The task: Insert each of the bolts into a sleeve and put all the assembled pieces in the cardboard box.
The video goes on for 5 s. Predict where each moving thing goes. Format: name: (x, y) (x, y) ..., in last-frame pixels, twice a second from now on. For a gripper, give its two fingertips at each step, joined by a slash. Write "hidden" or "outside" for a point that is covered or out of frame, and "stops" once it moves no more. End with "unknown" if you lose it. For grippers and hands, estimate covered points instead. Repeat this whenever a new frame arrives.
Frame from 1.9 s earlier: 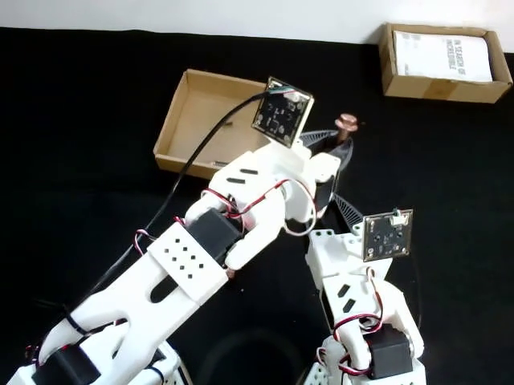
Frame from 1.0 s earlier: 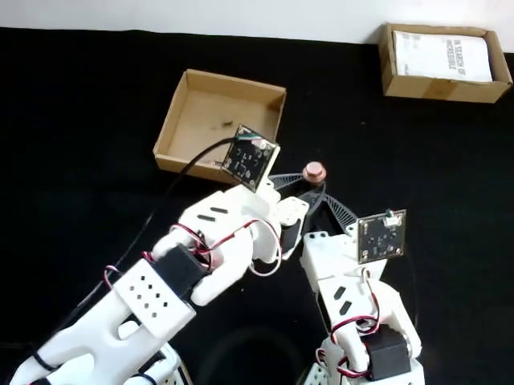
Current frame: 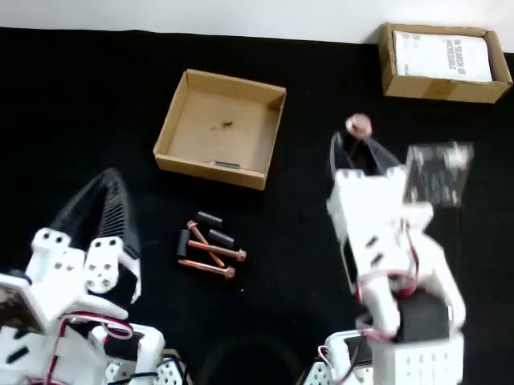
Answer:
copper bolt: (357, 134) hidden hidden hidden hidden hidden hidden hidden (232, 160) hidden hidden
black sleeve: (353, 145) hidden hidden hidden hidden hidden hidden hidden (225, 157) hidden hidden
left gripper: (107, 171)/(116, 170) (105, 195)/(113, 195) (95, 205)/(102, 205) (89, 205)/(96, 204) (88, 205)/(96, 204) (85, 206)/(92, 205) (84, 206)/(91, 205) (83, 206)/(90, 205) (84, 206)/(91, 206) (94, 207)/(102, 207) (113, 215)/(122, 215)
right gripper: (337, 134)/(365, 136) (270, 130)/(289, 125) (234, 132)/(247, 124) (224, 147)/(236, 139) (218, 154)/(236, 142) (195, 202)/(213, 189) (198, 211)/(213, 198) (201, 219)/(213, 206) (206, 217)/(215, 205) (215, 174)/(227, 164) (251, 187)/(266, 180)

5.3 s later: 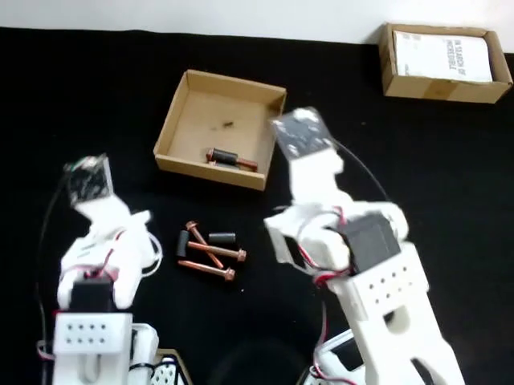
copper bolt: (206, 244) (206, 244) (206, 244) (206, 244) (206, 244) (204, 244) (202, 244) (203, 240) (201, 207) (200, 173) (220, 161)
black sleeve: hidden (316, 233) (315, 229) (315, 225) (315, 225) (315, 225) (315, 223) (313, 218) (302, 206) (290, 193) hidden
black sleeve: (183, 243) (183, 243) (183, 243) (183, 243) (183, 243) (179, 246) (171, 250) hidden hidden hidden hidden
copper bolt: (206, 269) (206, 269) (206, 269) (206, 269) (206, 269) (206, 269) (206, 271) (203, 278) (197, 288) (191, 298) (190, 300)
black sleeve: (222, 238) (222, 238) (222, 238) (222, 238) (222, 238) (222, 238) (222, 238) (224, 236) (225, 230) (226, 225) hidden
left gripper: (128, 223)/(137, 223) (173, 220)/(187, 221) (184, 225)/(201, 224) (188, 232)/(205, 228) (190, 234)/(205, 229) (184, 238)/(199, 232) (180, 241)/(195, 233) (191, 227)/(203, 224) (192, 194)/(204, 192) (193, 161)/(205, 160) (214, 149)/(228, 151)
right gripper: (284, 218)/(301, 213) (303, 233)/(321, 229) (306, 233)/(324, 229) (306, 229)/(324, 226) (306, 229)/(324, 226) (306, 229)/(324, 226) (306, 227)/(324, 223) (304, 222)/(322, 219) (291, 210)/(310, 206) (277, 198)/(299, 193) (267, 197)/(288, 191)

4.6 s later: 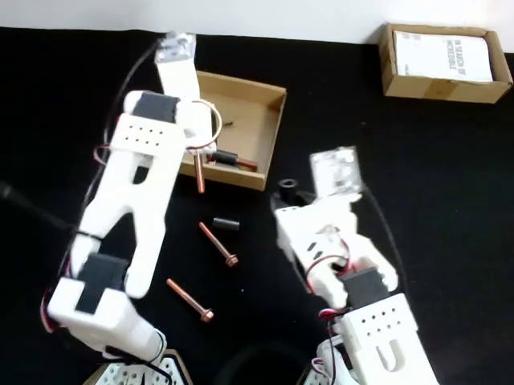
copper bolt: (199, 167) (225, 160) (251, 153) (267, 146) (253, 142) (251, 149) (250, 162) (257, 176) (278, 161) (297, 128) hidden
black sleeve: (288, 191) hidden hidden hidden (260, 195) (263, 192) (262, 192) (260, 193) (278, 170) (296, 138) hidden
left gripper: (193, 155)/(205, 154) (219, 147)/(233, 150) (245, 139)/(262, 147) (260, 132)/(279, 142) (243, 130)/(262, 140) (241, 140)/(261, 147) (240, 154)/(259, 160) (236, 174)/(262, 180) (195, 177)/(224, 181) (122, 173)/(134, 175) (77, 196)/(85, 197)
right gripper: (275, 196)/(296, 191) (265, 197)/(286, 191) (256, 199)/(276, 190) (248, 201)/(267, 190) (248, 199)/(267, 188) (252, 196)/(270, 186) (252, 197)/(270, 186) (250, 197)/(268, 186) (266, 169)/(287, 162) (261, 126)/(282, 122) (221, 116)/(235, 108)

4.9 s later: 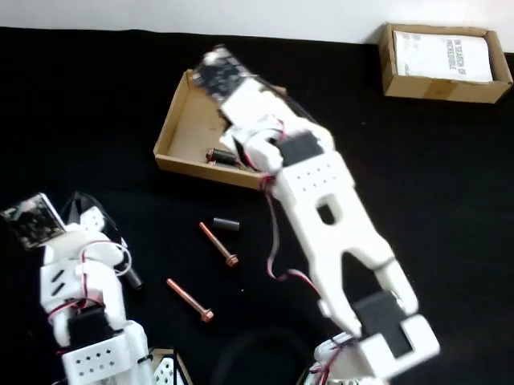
left gripper: (76, 194)/(84, 195) (80, 203)/(88, 204) (83, 211)/(90, 211) (80, 213)/(88, 212) (39, 261)/(46, 258) (6, 318)/(12, 313) (3, 331)/(8, 325) (5, 328)/(10, 322) (12, 322)/(18, 317) (20, 316)/(26, 311) (56, 286)/(66, 284)
right gripper: (220, 115)/(235, 107) (227, 123)/(236, 113) (232, 132)/(236, 119) (226, 143)/(234, 120) (179, 193)/(200, 184) (152, 253)/(174, 243) (130, 274)/(151, 261) (124, 273)/(145, 263) (140, 229)/(157, 220) (155, 184)/(169, 178) (244, 172)/(258, 169)

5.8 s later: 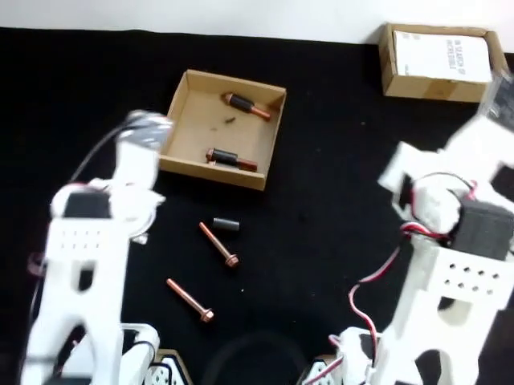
copper bolt: (218, 244) (218, 244) (218, 244) (218, 244) (218, 244) (219, 242) (221, 240) hidden (254, 169) (262, 167) (275, 164)
black sleeve: hidden (487, 260) (485, 267) (486, 269) (482, 263) (480, 257) (481, 253) (441, 243) (368, 223) (327, 215) (311, 214)
black sleeve: (226, 224) hidden hidden hidden hidden hidden hidden hidden (227, 206) hidden hidden
left gripper: (125, 229)/(141, 233) (187, 227)/(185, 242) (227, 227)/(217, 249) (234, 223)/(223, 246) (231, 223)/(219, 246) (228, 229)/(219, 246) (226, 235)/(221, 244) (247, 198)/(244, 209) (254, 167)/(261, 174) (255, 161)/(270, 166) (267, 158)/(284, 165)
right gripper: (414, 165)/(430, 169) (461, 228)/(476, 236) (478, 260)/(493, 269) (478, 262)/(494, 271) (475, 256)/(491, 263) (473, 250)/(489, 257) (475, 247)/(490, 253) (433, 236)/(449, 241) (357, 216)/(376, 218) (315, 208)/(336, 208) (299, 208)/(320, 207)

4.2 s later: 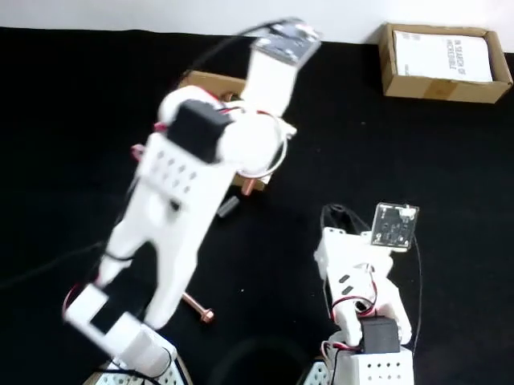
copper bolt: (254, 169) (267, 166) (280, 163) (288, 161) (293, 160) (299, 159) (298, 163) (297, 169) (313, 180) (329, 192) (343, 134)
black sleeve: (337, 215) (320, 215) (304, 214) (298, 213) (299, 212) (300, 211) (300, 211) (300, 211) (315, 206) (330, 201) (342, 144)
left gripper: (248, 163)/(262, 167) (260, 160)/(276, 166) (272, 157)/(289, 165) (280, 155)/(298, 164) (285, 154)/(303, 163) (290, 153)/(309, 162) (290, 158)/(309, 166) (288, 164)/(308, 172) (258, 191)/(279, 198) (227, 218)/(250, 225) (153, 202)/(162, 204)
right gripper: (325, 208)/(345, 209) (309, 208)/(329, 208) (292, 208)/(313, 207) (286, 208)/(307, 205) (287, 206)/(306, 202) (288, 205)/(306, 200) (288, 205)/(306, 200) (288, 205)/(307, 200) (302, 195)/(323, 193) (315, 185)/(340, 187) (328, 128)/(354, 132)

